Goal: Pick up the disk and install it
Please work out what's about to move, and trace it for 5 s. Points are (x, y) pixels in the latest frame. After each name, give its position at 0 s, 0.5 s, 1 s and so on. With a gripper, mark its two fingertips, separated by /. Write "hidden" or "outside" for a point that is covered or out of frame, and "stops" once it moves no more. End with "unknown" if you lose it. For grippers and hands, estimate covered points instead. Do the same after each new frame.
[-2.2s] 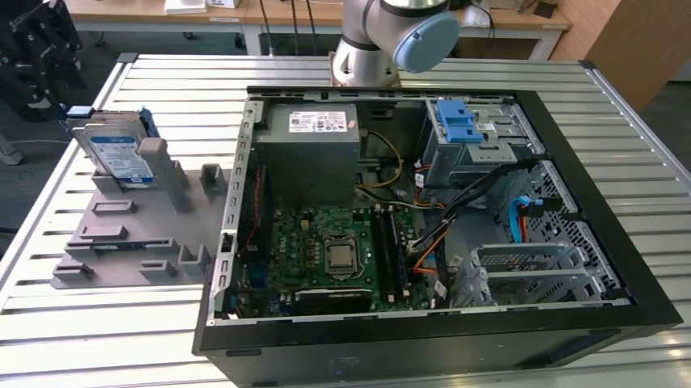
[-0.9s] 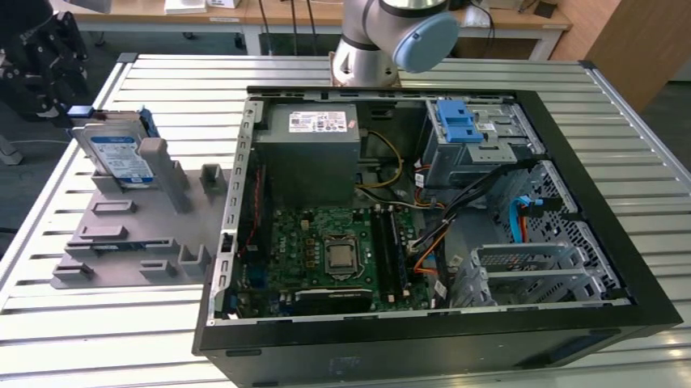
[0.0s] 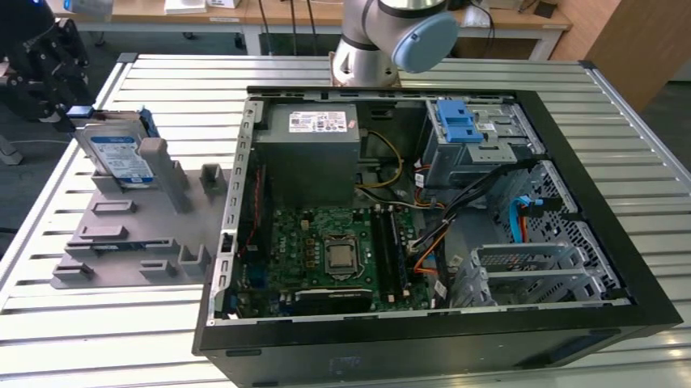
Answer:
gripper: (88, 107)/(69, 133) (91, 111)/(73, 137) (93, 114)/(76, 140) (93, 117)/(78, 139) (94, 119)/(82, 138) (96, 122)/(84, 140) (98, 125)/(86, 144) stops

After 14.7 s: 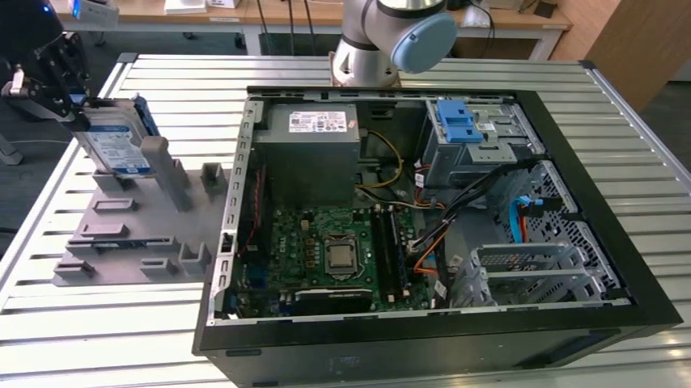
gripper: (90, 119)/(82, 132) (90, 119)/(82, 132) (89, 118)/(81, 131) (88, 117)/(81, 130) (87, 115)/(80, 128) (86, 113)/(78, 126) (85, 112)/(77, 125) (84, 110)/(76, 123) stops

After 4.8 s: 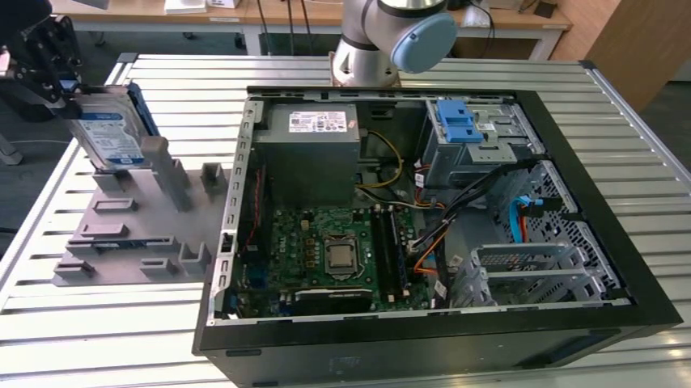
hard disk in blue caddy: (111, 128) (110, 126) (109, 124) (108, 122) (107, 120) (106, 118) (105, 117) (104, 115) (102, 114) stops
gripper: (82, 107)/(74, 120) (81, 105)/(73, 118) (79, 103)/(71, 116) (78, 100)/(69, 113) (76, 97)/(67, 110) (74, 95)/(66, 108) (74, 94)/(65, 107) (72, 92)/(64, 105) (71, 90)/(62, 103) stops

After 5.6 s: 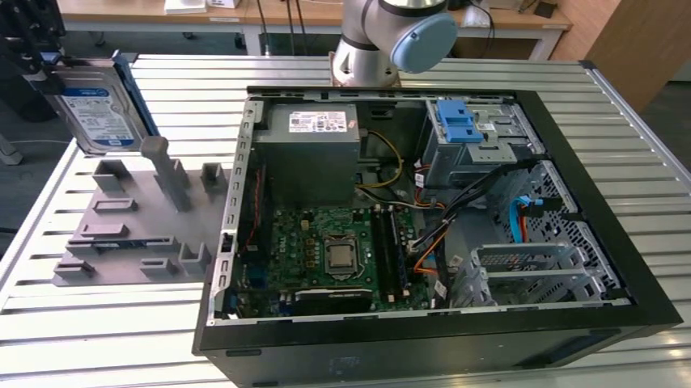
hard disk in blue caddy: (99, 108) (98, 106) (97, 104) (96, 102) (95, 100) (94, 98) (93, 96) (93, 95) (91, 93) stops
gripper: (67, 83)/(57, 96) (65, 81)/(56, 94) (64, 79)/(54, 92) (63, 77)/(53, 90) (61, 75)/(51, 88) (60, 72)/(50, 85) (58, 71)/(49, 84) (57, 69)/(47, 81) (56, 67)/(46, 79) stops

